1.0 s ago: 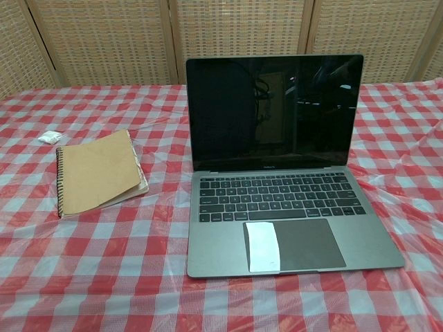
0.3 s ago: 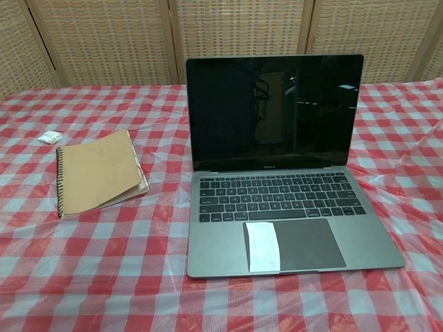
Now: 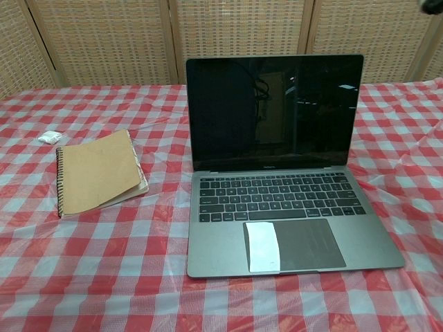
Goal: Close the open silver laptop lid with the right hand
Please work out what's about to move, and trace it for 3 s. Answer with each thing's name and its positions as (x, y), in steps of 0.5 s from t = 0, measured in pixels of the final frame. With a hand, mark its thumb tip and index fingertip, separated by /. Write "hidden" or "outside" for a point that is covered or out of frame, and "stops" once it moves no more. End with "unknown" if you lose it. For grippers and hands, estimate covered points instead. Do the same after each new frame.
silver laptop: (284, 169) (284, 169) (284, 169) (282, 173) (286, 196) (290, 224) (289, 225)
five-fingered robot hand: (439, 3)/(423, 10) (320, 27)/(293, 43) (309, 38)/(291, 60) (308, 43)/(289, 68) (303, 89)/(287, 120) (336, 155)/(324, 189) (367, 201)/(358, 226)

